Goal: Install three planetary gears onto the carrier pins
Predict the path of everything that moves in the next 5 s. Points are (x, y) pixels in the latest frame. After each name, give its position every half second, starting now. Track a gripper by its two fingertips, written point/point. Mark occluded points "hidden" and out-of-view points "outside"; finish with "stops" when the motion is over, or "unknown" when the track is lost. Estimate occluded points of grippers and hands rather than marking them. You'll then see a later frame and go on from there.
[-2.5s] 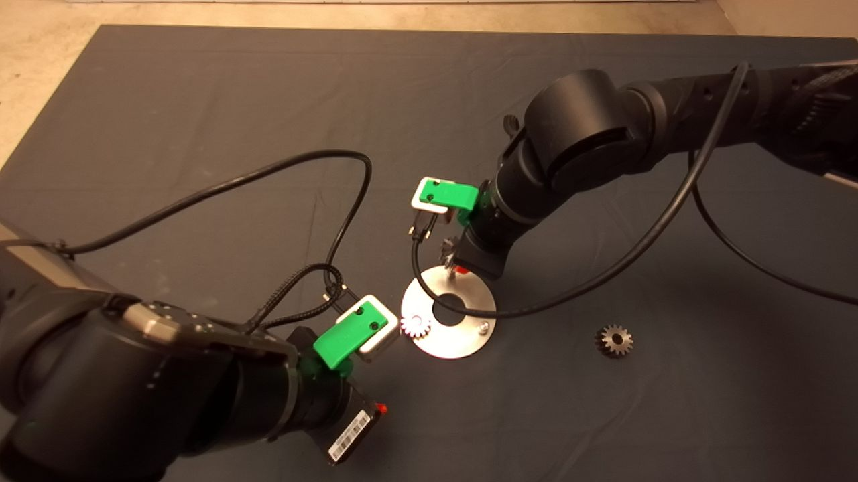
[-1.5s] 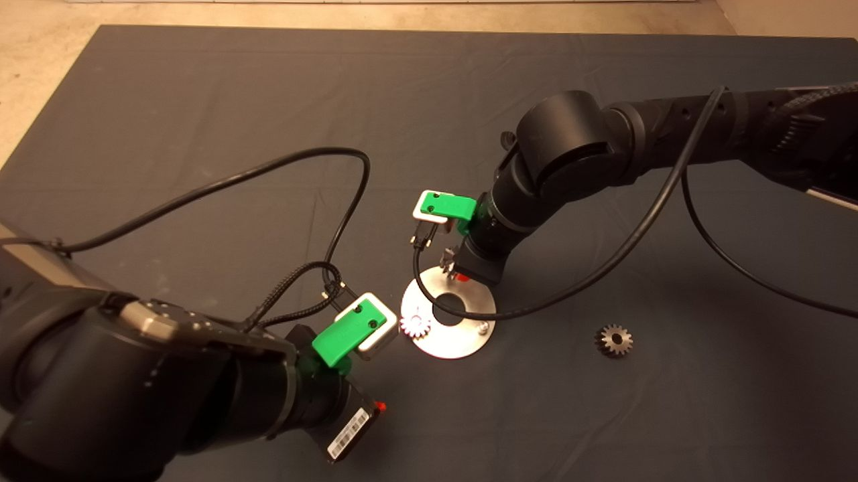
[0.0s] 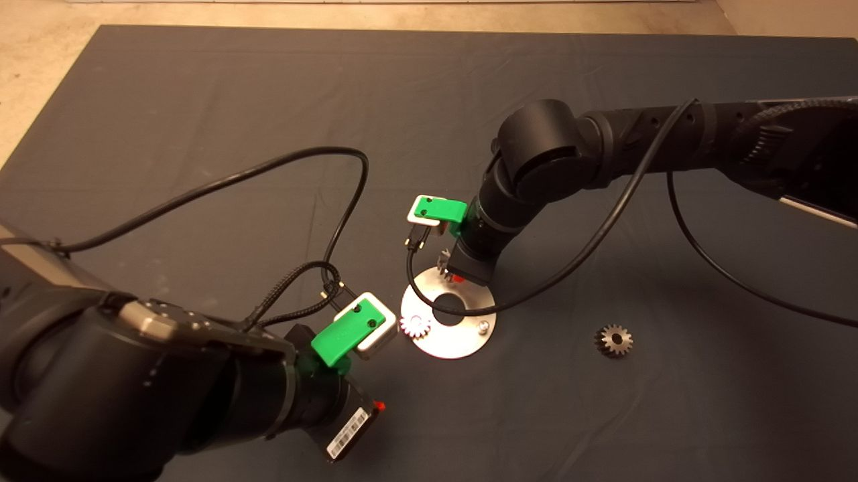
robot's right gripper: (456, 272)/(462, 256) (454, 280)/(460, 264) (457, 277)/(463, 261) (459, 271)/(465, 256) (461, 273)/(467, 257) (462, 273)/(467, 257) (462, 274)/(468, 256) (464, 275)/(472, 251) (567, 262)/(577, 233) (704, 340)/(715, 306) (696, 396)/(705, 358)

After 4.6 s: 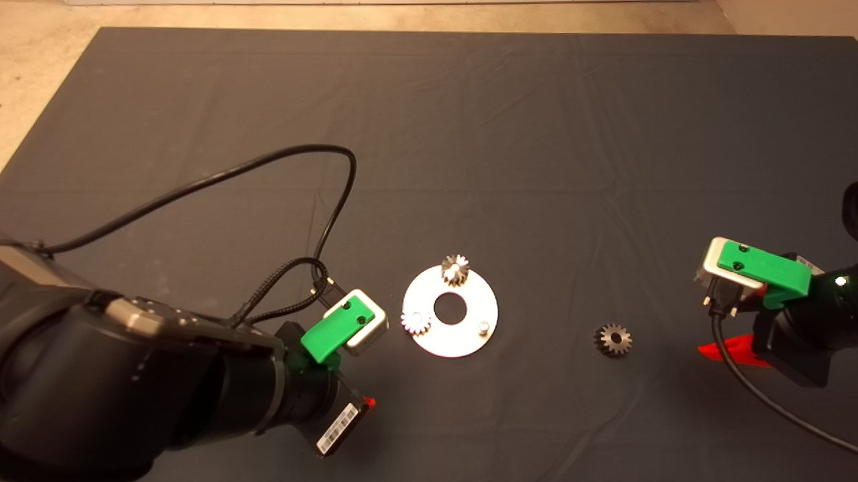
robot's right gripper: (705, 344)/(716, 310) (695, 402)/(704, 361) (660, 387)/(672, 346) (608, 357)/(618, 316) (619, 339)/(631, 300) (623, 349)/(633, 308) (637, 364)/(646, 321) (636, 383)/(644, 340) (630, 368)/(641, 329) (620, 362)/(631, 325) (617, 364)/(626, 333)

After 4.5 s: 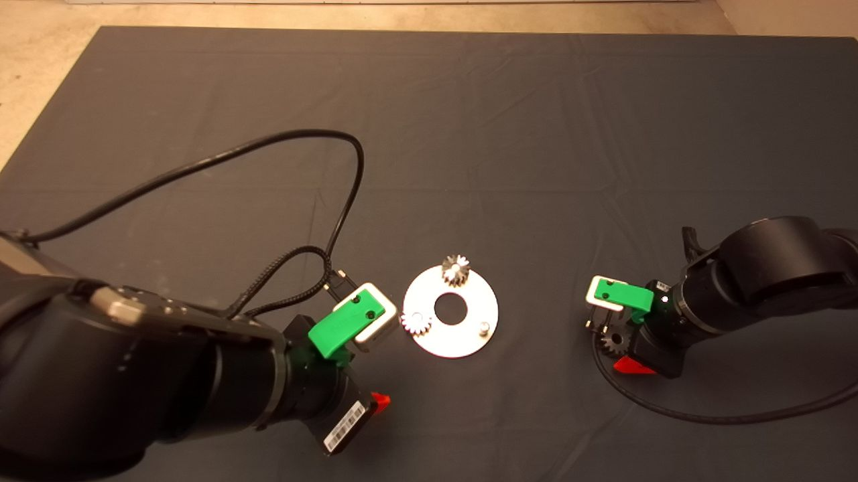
small steel gear: (614, 340) (614, 340) (614, 340) (611, 343) (596, 340) (578, 334) (558, 334) (535, 342) (510, 336) (491, 327) (483, 325)
robot's right gripper: (620, 362)/(631, 325) (616, 364)/(625, 333) (612, 361)/(619, 334) (610, 361)/(616, 338) (610, 360)/(616, 339) (601, 367)/(604, 346) (547, 359)/(549, 334) (537, 363)/(538, 338) (508, 352)/(510, 328) (499, 340)/(502, 318) (489, 339)/(492, 317)

